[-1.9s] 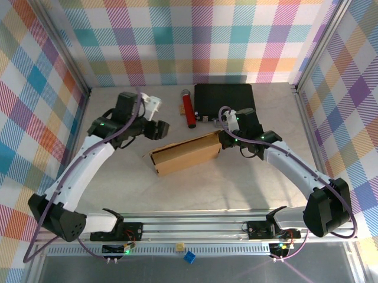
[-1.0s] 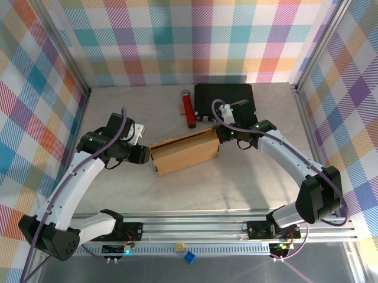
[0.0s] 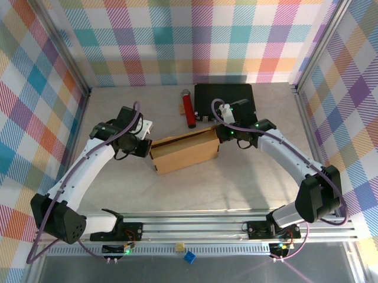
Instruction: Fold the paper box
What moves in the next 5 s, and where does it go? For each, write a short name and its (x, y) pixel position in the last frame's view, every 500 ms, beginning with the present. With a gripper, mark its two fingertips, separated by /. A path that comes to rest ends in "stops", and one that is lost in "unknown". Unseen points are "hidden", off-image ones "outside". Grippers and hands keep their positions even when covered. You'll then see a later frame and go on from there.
brown cardboard box: (184, 150) (186, 149) (188, 150) (189, 150) (189, 150) (190, 149) (192, 151) (193, 153) stops
robot's left gripper: (146, 150)/(147, 150) (150, 149)/(150, 149) (153, 149)/(153, 149) (154, 149)/(154, 149) (155, 150)/(155, 150) (156, 150)/(156, 150) (157, 149)/(157, 149) (157, 148)/(157, 148) (159, 148)/(159, 148) stops
robot's right gripper: (218, 132)/(218, 132) (219, 131)/(219, 131) (219, 131)/(219, 131) (219, 129)/(219, 129) (219, 129)/(219, 129) (220, 129)/(220, 129) (215, 133)/(223, 131) (215, 137)/(226, 137) (222, 132)/(234, 138) (212, 130)/(219, 152) (207, 132)/(213, 154)

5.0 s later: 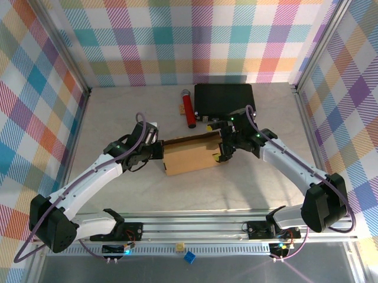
robot's left gripper: (161, 149)/(161, 149) (163, 151)/(163, 151) (160, 154)/(165, 154) (153, 158)/(162, 154) (161, 163)/(164, 149) (165, 158)/(165, 147) (163, 155)/(163, 146) (164, 153)/(164, 150) (160, 160)/(161, 146) (168, 160)/(168, 141) (172, 156)/(173, 138)
robot's right gripper: (207, 132)/(213, 154) (209, 136)/(212, 151) (209, 136)/(211, 150) (210, 138)/(212, 150) stops

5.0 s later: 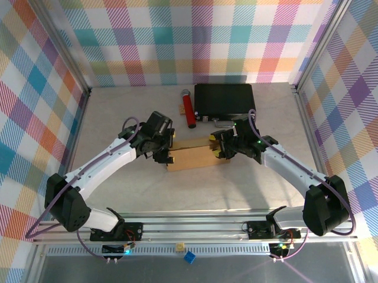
brown cardboard box: (197, 153) (197, 154) (198, 153) (199, 153) (200, 153) (200, 153) (199, 152) (199, 149) (196, 157) (194, 162) (193, 163)
robot's left gripper: (173, 157)/(174, 138) (174, 161)/(175, 143) (174, 159)/(175, 146) (174, 158)/(175, 147) (175, 158)/(175, 146) (174, 158)/(175, 146) (174, 157)/(175, 145) (174, 153)/(174, 141) (168, 175)/(171, 158) (153, 185)/(162, 165) (106, 145)/(128, 133)
robot's right gripper: (210, 140)/(213, 150) (211, 142)/(213, 151) (211, 143)/(214, 153) (226, 142)/(230, 156) (229, 145)/(232, 155) (232, 146)/(235, 157) (231, 151)/(232, 156) (229, 146)/(233, 155) (230, 140)/(236, 154) (232, 135)/(243, 153) (260, 135)/(281, 144)

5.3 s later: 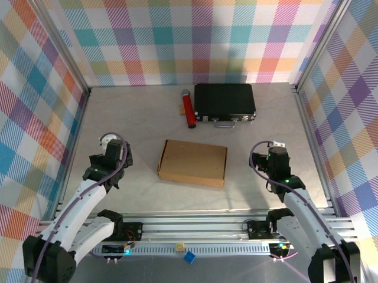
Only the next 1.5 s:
robot's left gripper: (99, 157)/(122, 152) (112, 155)/(131, 150) (116, 149)/(135, 145) (119, 139)/(138, 136)
robot's right gripper: (255, 154)/(277, 157) (250, 146)/(270, 147) (247, 138)/(266, 137) (247, 137)/(266, 136)

